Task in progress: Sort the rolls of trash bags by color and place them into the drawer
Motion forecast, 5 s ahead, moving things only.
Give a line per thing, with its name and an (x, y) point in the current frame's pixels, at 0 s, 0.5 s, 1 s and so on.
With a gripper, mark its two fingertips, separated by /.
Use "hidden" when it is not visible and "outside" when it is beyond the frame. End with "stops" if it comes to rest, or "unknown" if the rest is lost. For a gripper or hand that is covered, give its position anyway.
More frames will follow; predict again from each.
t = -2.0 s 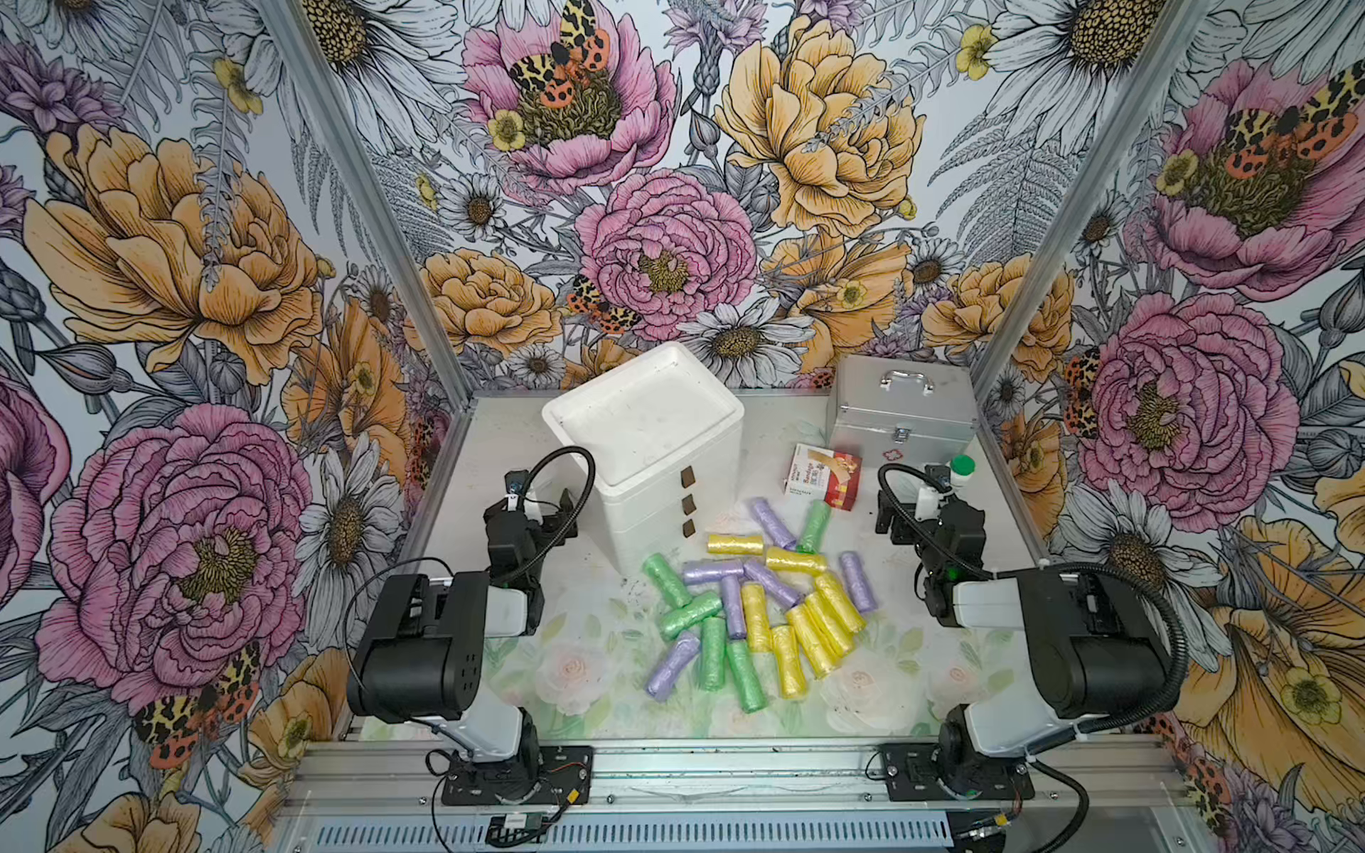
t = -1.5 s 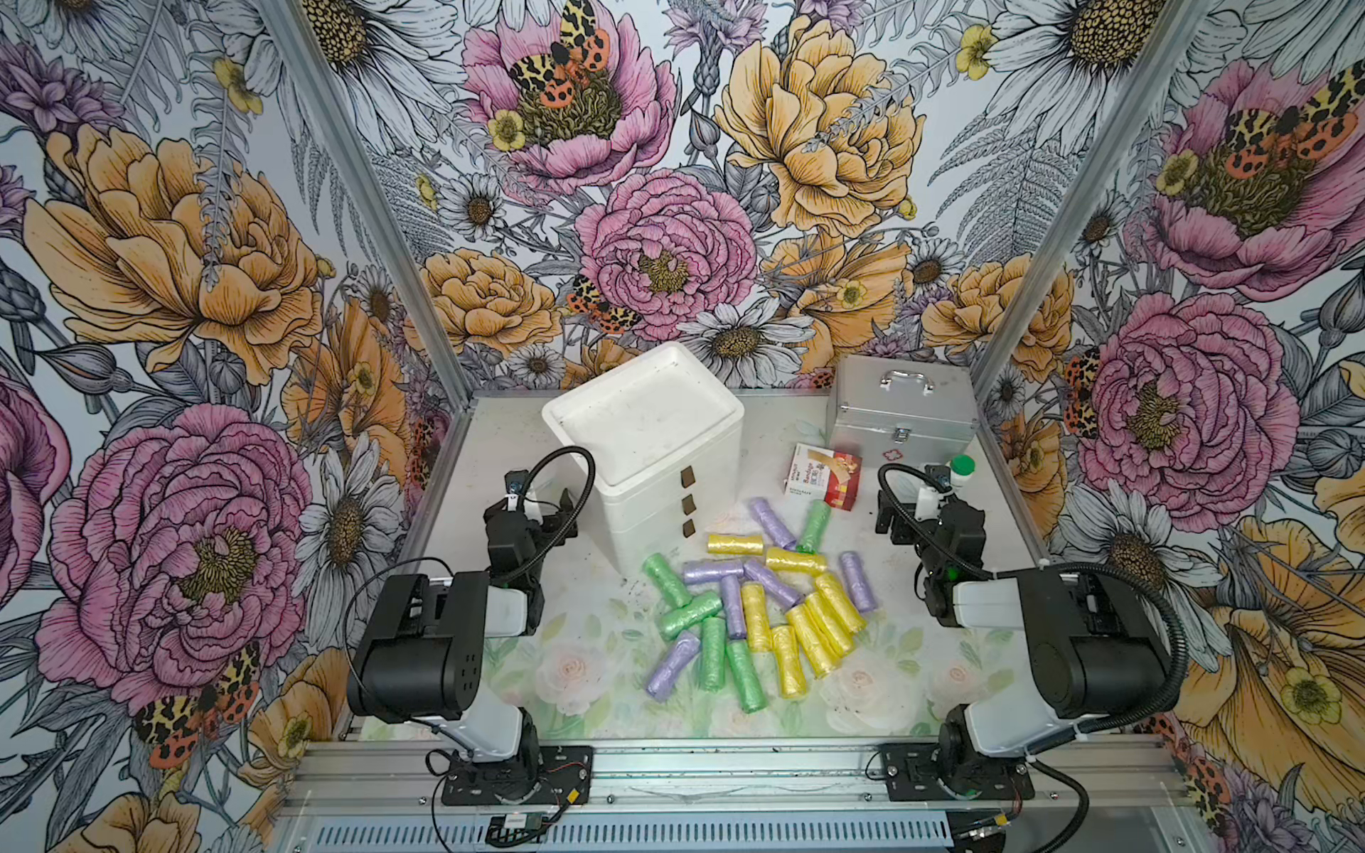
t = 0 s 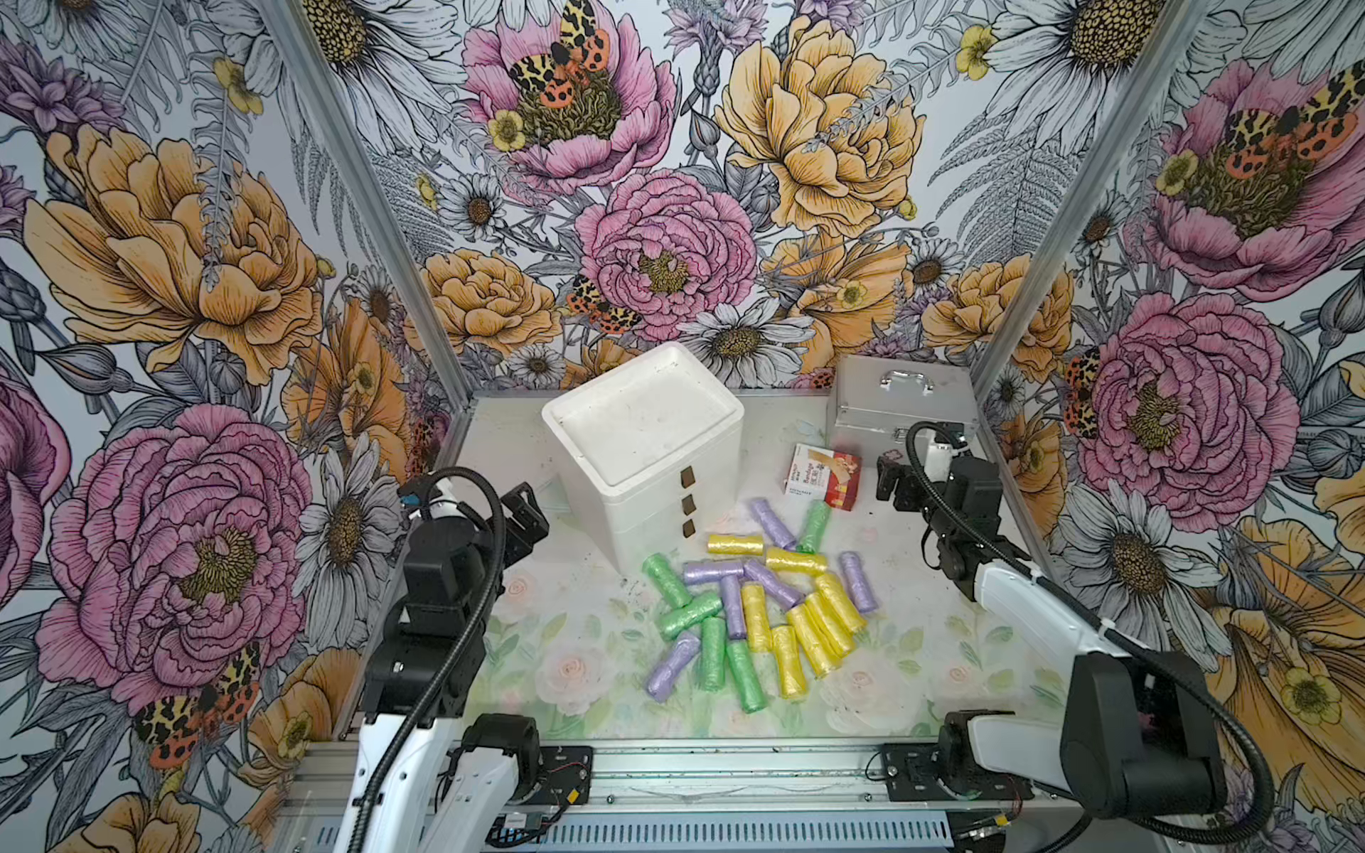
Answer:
robot's left gripper: (474, 522)/(527, 487) (604, 583)/(665, 581) (638, 587)/(691, 602) (562, 502)/(615, 485) (543, 446)/(579, 417) (550, 429)/(580, 409) (551, 439)/(574, 427) (554, 429)/(562, 426) stops
robot's right gripper: (879, 460)/(932, 464) (858, 487)/(908, 489) (834, 538)/(876, 538) (796, 541)/(836, 536) (771, 521)/(808, 516) (764, 515)/(797, 512) (755, 522)/(783, 518) (738, 523)/(764, 519) (704, 513)/(727, 510) (683, 507)/(702, 506) (672, 483)/(687, 484)

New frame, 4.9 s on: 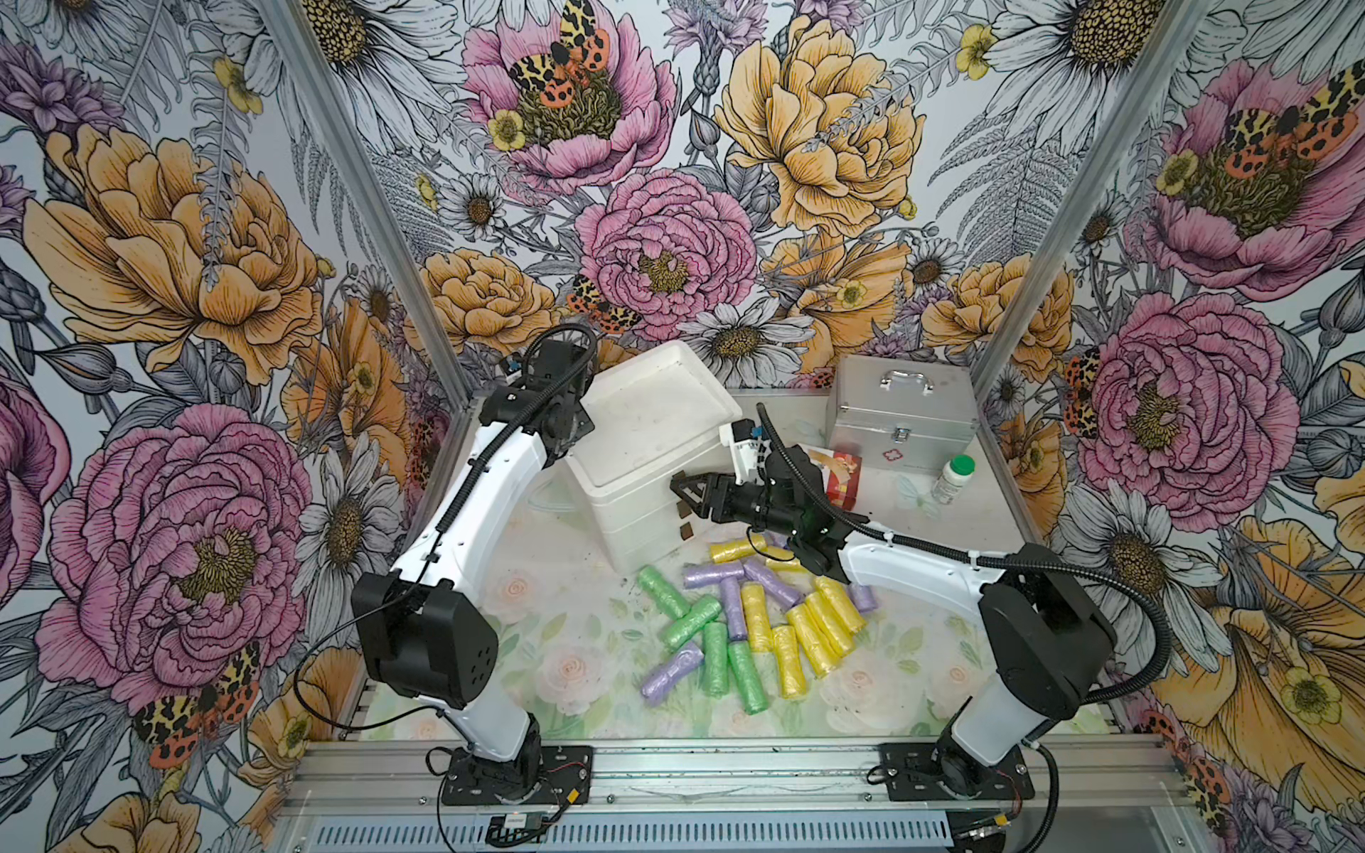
white drawer with brown handle: (648, 439) (648, 439) (648, 439) (648, 439) (658, 450) (670, 465) (682, 480) (689, 486) stops
robot's right gripper: (673, 482)/(689, 483) (673, 478)/(687, 481) (670, 482)/(681, 486) (684, 475)/(686, 476) (693, 483)/(693, 483) (716, 511)/(716, 511) (731, 532)/(731, 532) (739, 541)/(739, 541) (753, 579)/(777, 579) (809, 600)/(844, 601) (829, 589)/(860, 589)

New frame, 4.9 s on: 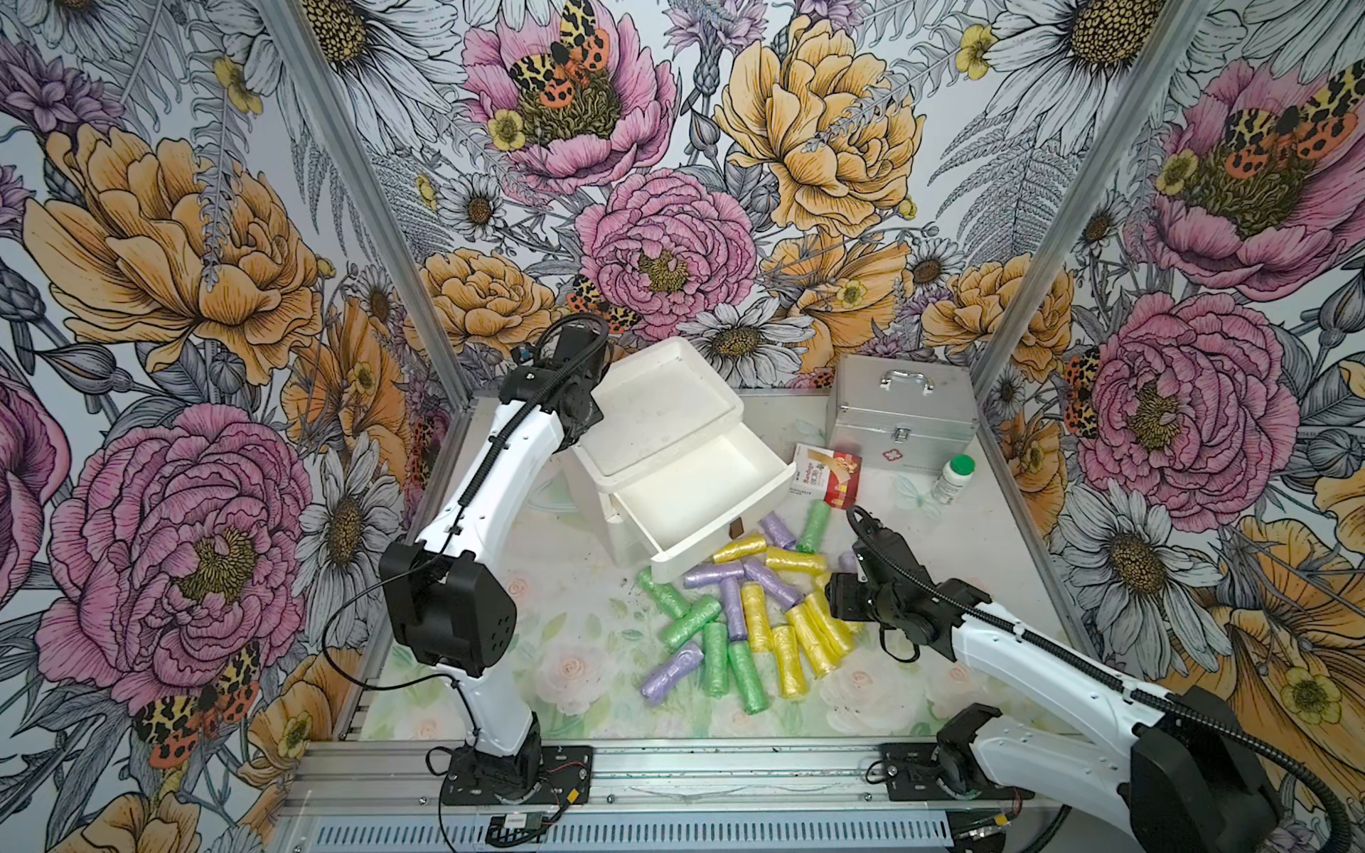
yellow trash bag roll: (838, 601) (840, 601) (841, 595) (832, 570) (783, 498) (723, 476) (702, 471) (695, 480) (689, 488) stops
robot's right gripper: (827, 591)/(859, 592) (828, 591)/(852, 590) (825, 596)/(839, 595) (831, 558)/(838, 558) (790, 458)/(795, 460) (722, 462)/(726, 468) (705, 458)/(708, 465) (689, 448)/(705, 485) (750, 468)/(781, 483) (800, 604)/(836, 602) (816, 616)/(844, 613)

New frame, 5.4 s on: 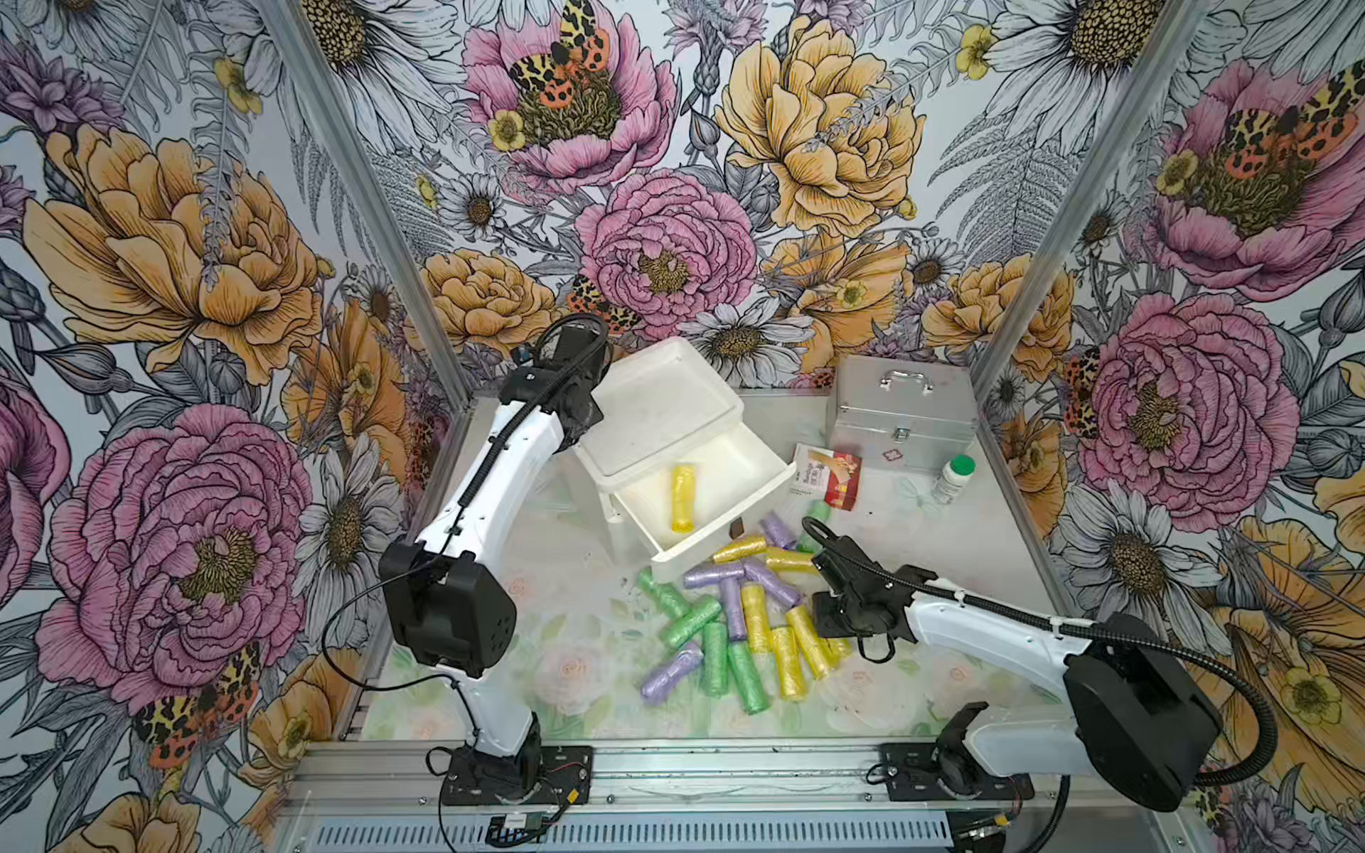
yellow trash bag roll: (830, 625) (825, 567) (789, 485) (756, 472) (728, 484) (704, 495) stops
robot's right gripper: (819, 618)/(836, 617) (820, 582)/(827, 582) (793, 453)/(797, 458) (729, 463)/(734, 468) (704, 458)/(723, 482) (723, 460)/(750, 478) (784, 597)/(817, 595) (803, 627)/(836, 625) (795, 639)/(827, 637) (797, 633)/(813, 632) (803, 608)/(814, 608)

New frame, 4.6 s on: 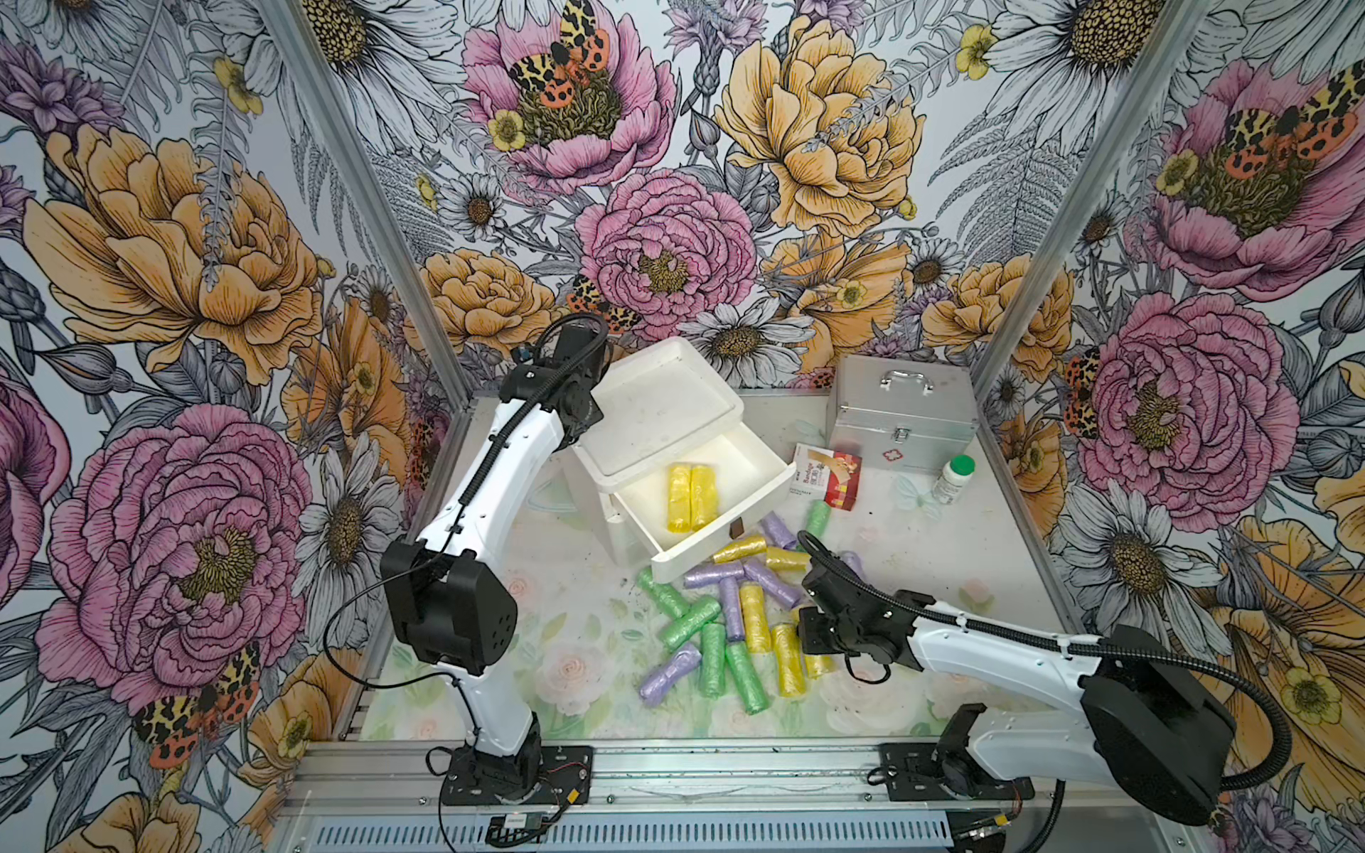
yellow trash bag roll: (815, 642) (817, 618) (814, 594) (791, 539) (751, 465) (741, 476) (731, 483) stops
yellow trash bag roll: (787, 661) (807, 642) (817, 630) stops
robot's right gripper: (799, 632)/(811, 631) (802, 594)/(814, 594) (806, 594)/(819, 594) (780, 517)/(791, 519) (744, 451)/(751, 456) (739, 457)/(745, 463) (732, 456)/(744, 472) (733, 434)/(755, 461) (790, 484)/(821, 498) (823, 608)/(861, 637) (834, 624)/(864, 661)

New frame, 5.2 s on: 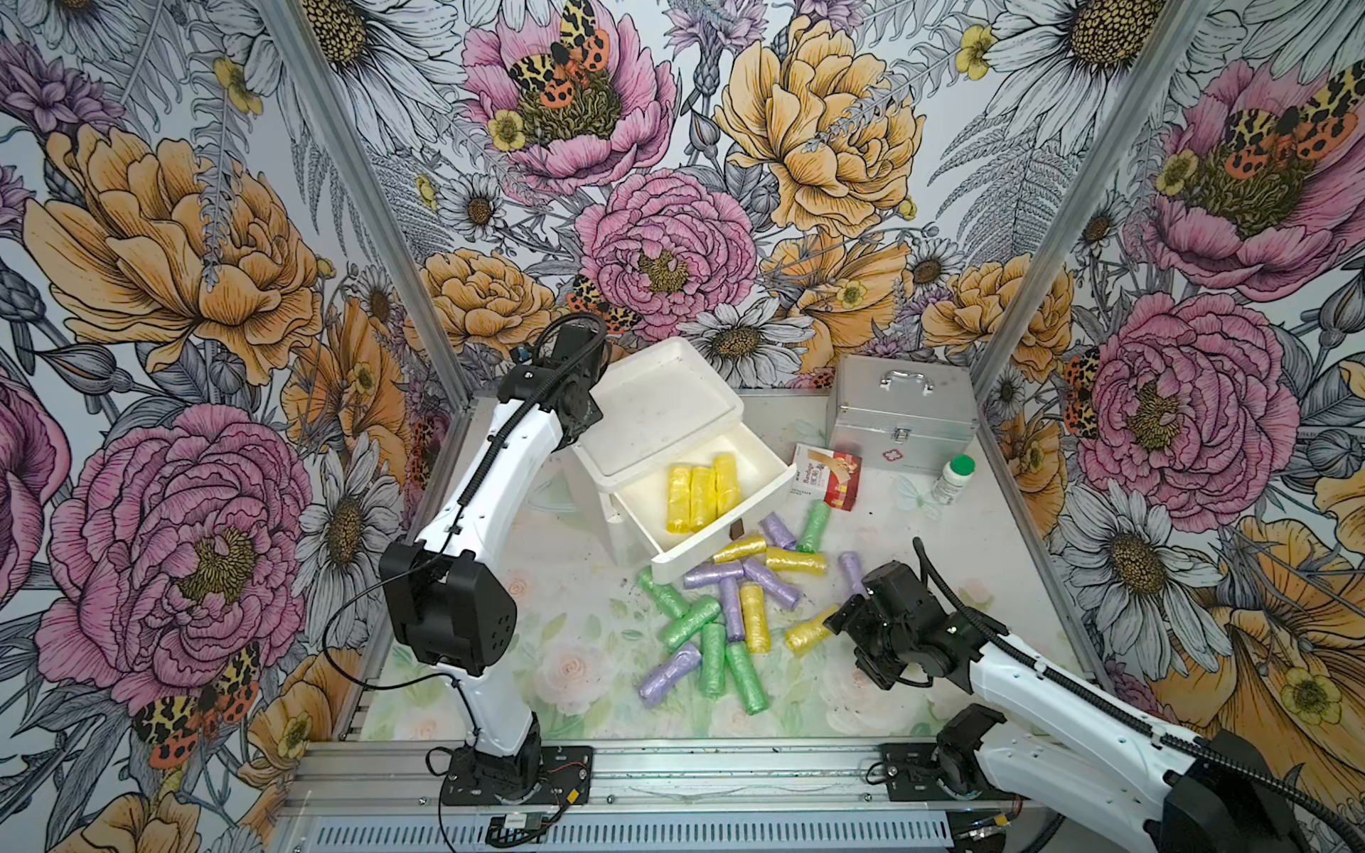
yellow trash bag roll: (815, 629) (815, 629) (817, 627) (819, 595) (740, 490) (689, 475) (665, 497) (655, 502) stops
robot's right gripper: (826, 624)/(856, 660) (814, 613)/(840, 645) (818, 619)/(825, 627) (821, 582)/(828, 587) (740, 437)/(747, 440) (680, 465)/(687, 466) (662, 476)/(685, 481) (693, 449)/(720, 458) (791, 530)/(822, 540) (780, 603)/(809, 608) (757, 603)/(783, 608)

